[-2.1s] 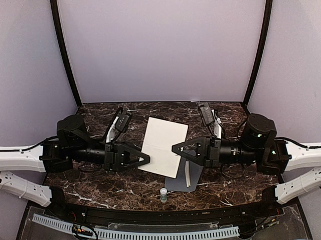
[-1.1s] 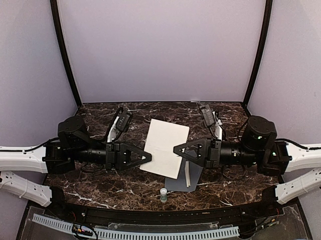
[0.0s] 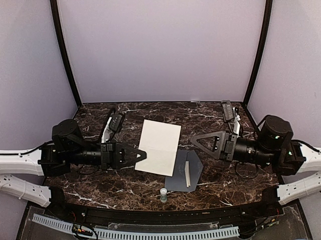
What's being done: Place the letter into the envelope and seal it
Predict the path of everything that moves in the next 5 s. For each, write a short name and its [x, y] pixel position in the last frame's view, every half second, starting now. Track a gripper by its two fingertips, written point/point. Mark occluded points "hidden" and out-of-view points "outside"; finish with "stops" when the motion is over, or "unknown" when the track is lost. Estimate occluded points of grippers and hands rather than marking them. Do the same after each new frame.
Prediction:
white folded letter: [158, 148] [160, 154] [162, 161] [163, 161] [163, 150] [167, 142] [182, 144] [196, 153] [197, 160] [196, 166] [197, 167]
robot's left gripper: [146, 155]/[146, 155] [149, 163]/[149, 163] [155, 167]/[155, 168] [155, 166]/[155, 166] [150, 153]/[150, 153] [152, 151]/[152, 151] [157, 158]/[161, 158] [155, 168]/[163, 166] [159, 175]/[167, 174] [160, 179]/[168, 178] [163, 181]/[169, 180]
robot's right gripper: [191, 139]/[192, 139] [184, 141]/[187, 138] [164, 149]/[171, 144] [167, 150]/[175, 146] [174, 149]/[179, 149] [171, 145]/[171, 145] [189, 139]/[189, 139] [201, 154]/[201, 154] [201, 160]/[201, 160] [201, 165]/[201, 165] [203, 167]/[203, 167]

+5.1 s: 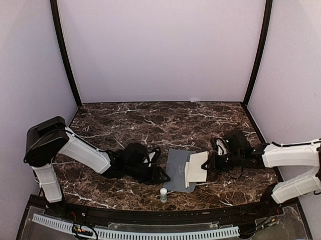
white folded letter: [197, 167] [195, 169] [194, 171] [190, 171] [187, 171] [187, 172] [187, 172] [185, 171] stops
robot's left gripper: [163, 181]/[170, 180] [165, 182]/[171, 180] [166, 182]/[171, 180] [168, 181]/[174, 180] [167, 178]/[174, 177] [162, 171]/[171, 170] [162, 171]/[171, 170] [165, 169]/[172, 168] stops
robot's right gripper: [203, 167]/[203, 167] [199, 169]/[199, 169] [198, 170]/[198, 170] [195, 172]/[195, 172] [191, 169]/[195, 170] [192, 160]/[201, 162] [188, 164]/[197, 164] [185, 164]/[193, 165] [180, 165]/[188, 165] [181, 164]/[192, 163] [185, 167]/[193, 167]

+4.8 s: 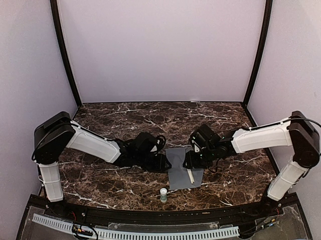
green and white glue stick: [164, 196] [164, 196] [164, 196] [164, 196] [164, 196] hidden hidden hidden [163, 194] [166, 165] [170, 138]
white glue stick cap: [164, 191] [164, 191] [164, 191] [164, 191] [164, 191] hidden hidden hidden hidden hidden [184, 137]
robot's left gripper: [164, 167]/[171, 167] [165, 169]/[170, 169] [167, 170]/[170, 170] [166, 169]/[170, 169] [151, 158]/[162, 159] [155, 177]/[170, 182] [156, 186]/[173, 193] [157, 189]/[167, 194] [158, 189]/[163, 192] [154, 154]/[157, 153] [160, 136]/[160, 135]
robot's right gripper: [184, 165]/[194, 165] [185, 169]/[192, 169] [184, 169]/[189, 169] [182, 168]/[189, 168] [190, 156]/[203, 157] [199, 160]/[212, 161] [201, 160]/[213, 162] [201, 162]/[213, 163] [201, 161]/[212, 162] [202, 143]/[204, 150] [189, 139]/[185, 146]

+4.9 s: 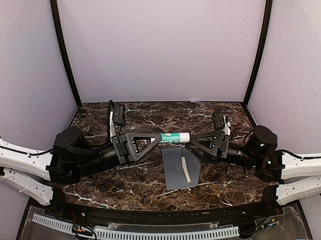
green and white glue stick: [170, 138] [171, 138] [175, 142] [175, 146] [175, 158] [173, 168] [172, 170] [172, 170] [171, 170] [170, 172] [168, 177]
white glue stick cap: [185, 137] [185, 137] [189, 141] [188, 143] [186, 153] [183, 161] [182, 161] [181, 161] [181, 161] [184, 157] [190, 151]
robot's left gripper: [160, 137]/[160, 136] [162, 138]/[162, 137] [165, 142]/[165, 141] [166, 146]/[167, 144] [156, 153]/[165, 157] [165, 167]/[174, 181] [169, 174]/[173, 180] [170, 174]/[173, 179] [171, 174]/[174, 178] stops
robot's right gripper: [190, 139]/[186, 146] [193, 128]/[185, 135] [182, 134]/[180, 138] [182, 138]/[182, 139] [184, 142]/[186, 143] [176, 161]/[178, 161] [173, 164]/[175, 164] [175, 156]/[179, 157] [177, 158]/[180, 159] [178, 158]/[179, 158] [182, 154]/[184, 154]

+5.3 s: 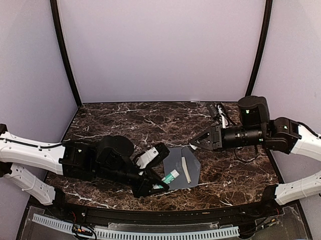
green and white glue stick: [167, 180] [151, 160] [147, 155] [144, 151] [141, 151] [146, 140] [158, 138] [162, 140] [166, 140] stops
white glue stick cap: [194, 146] [213, 149] [232, 157] [245, 162] stops
robot's left gripper: [165, 183]/[168, 188] [142, 151]/[145, 153] [145, 154]/[149, 155] [144, 158]/[148, 159] [142, 157]/[145, 158] [150, 145]/[151, 146] [163, 144]/[163, 145] [167, 146]/[166, 147] [169, 154]/[168, 157] [172, 158]/[171, 160] [172, 159]/[172, 160]
robot's right gripper: [192, 141]/[194, 142] [221, 151]/[225, 152] [241, 156]/[245, 157] [244, 159]/[250, 160] [241, 150]/[254, 155] [217, 119]/[221, 125] [172, 132]/[172, 133] [159, 132]/[159, 132] [164, 129]/[164, 130] stops

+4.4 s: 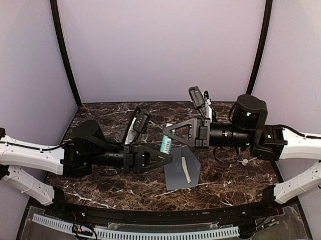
green and white glue stick: [167, 140] [165, 140] [164, 140] [158, 142] [154, 141] [156, 135] [162, 138] [162, 140] [161, 138] [158, 137] [156, 137]
robot's left gripper: [172, 158]/[171, 159] [172, 159]/[172, 160] [169, 156]/[170, 157] [159, 157]/[162, 157] [159, 157]/[162, 157] [161, 152]/[164, 152] [167, 158]/[165, 160] [168, 161]/[166, 163] [167, 157]/[166, 159] [161, 152]/[163, 153] [156, 154]/[160, 155]
robot's right gripper: [164, 131]/[165, 132] [164, 131]/[165, 131] [160, 131]/[162, 132] [151, 136]/[155, 137] [152, 138]/[161, 139] [166, 131]/[179, 133] [161, 136]/[161, 134] [158, 137]/[157, 136] [156, 136]/[156, 135] [149, 132]/[152, 132] [148, 138]/[153, 138]

